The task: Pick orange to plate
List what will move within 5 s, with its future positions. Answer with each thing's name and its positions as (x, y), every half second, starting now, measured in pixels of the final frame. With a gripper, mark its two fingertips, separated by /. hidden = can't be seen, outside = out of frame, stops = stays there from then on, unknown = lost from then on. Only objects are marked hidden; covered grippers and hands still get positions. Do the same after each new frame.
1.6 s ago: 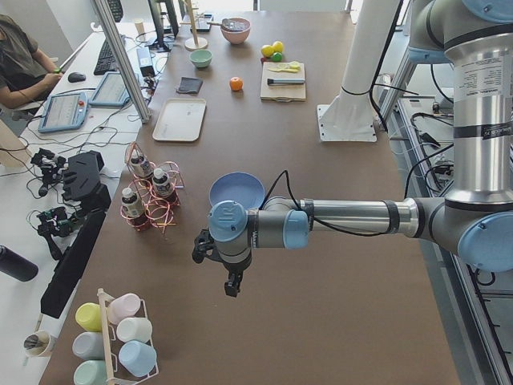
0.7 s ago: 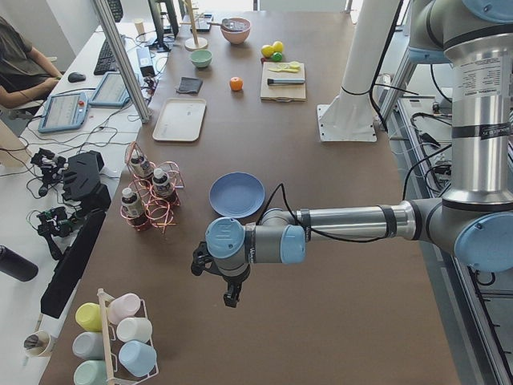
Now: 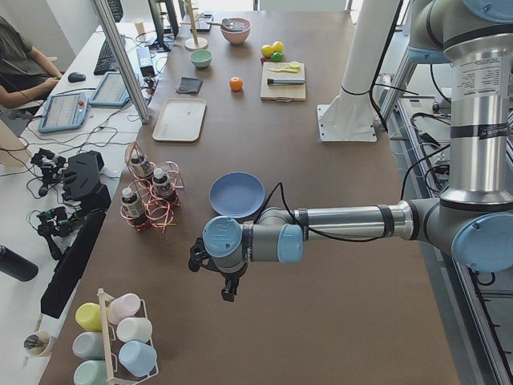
robot's left gripper: (234, 293)/(242, 264) (231, 291)/(239, 262) (238, 294)/(245, 264) (240, 295)/(247, 266) (239, 291)/(245, 261) (238, 289)/(244, 260) (238, 288)/(244, 259) (232, 280)/(238, 251) (234, 254)/(238, 228) (242, 233)/(245, 211) (241, 229)/(242, 210)

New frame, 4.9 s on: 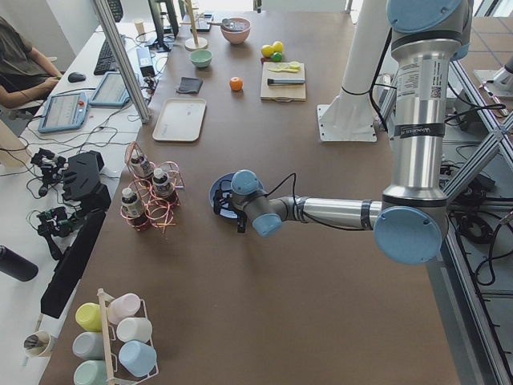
blue plate: (236, 195) (239, 188) (241, 179) (239, 139) (248, 127) (257, 115) (260, 114) stops
orange: (236, 83) (236, 83) (236, 83) (236, 83) (236, 83) (236, 83) (236, 83) (236, 83) (236, 84) (233, 86) (248, 99)
robot's left gripper: (241, 229)/(243, 209) (242, 221)/(243, 214) (238, 198)/(238, 196) (238, 156)/(238, 155) (253, 134)/(253, 133) (261, 128)/(261, 127) (263, 129)/(263, 128) (265, 130)/(265, 129) (265, 130)/(265, 129) (259, 137)/(257, 123) (246, 149)/(245, 132)
robot's right gripper: (257, 10)/(255, 5) (257, 9)/(254, 5) (250, 11)/(249, 7) (242, 26)/(241, 21) (239, 53)/(238, 47) (236, 70)/(235, 62) (234, 79)/(234, 70) (233, 84)/(233, 76) (233, 86)/(233, 78) (229, 88)/(230, 81) (246, 102)/(246, 96)

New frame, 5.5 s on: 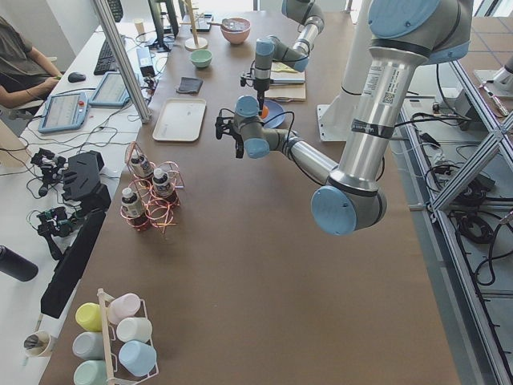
robot's left gripper: (238, 156)/(238, 138) (238, 157)/(238, 139) (237, 157)/(238, 139) (221, 162)/(223, 143) (206, 202)/(214, 181) (203, 252)/(216, 228) (209, 263)/(221, 237) (218, 285)/(228, 257) (221, 291)/(230, 262) stops
robot's right gripper: (258, 114)/(258, 107) (260, 116)/(260, 108) (261, 116)/(261, 107) (257, 98)/(257, 90) (239, 50)/(238, 42) (240, 14)/(237, 7) (247, 3)/outside stops

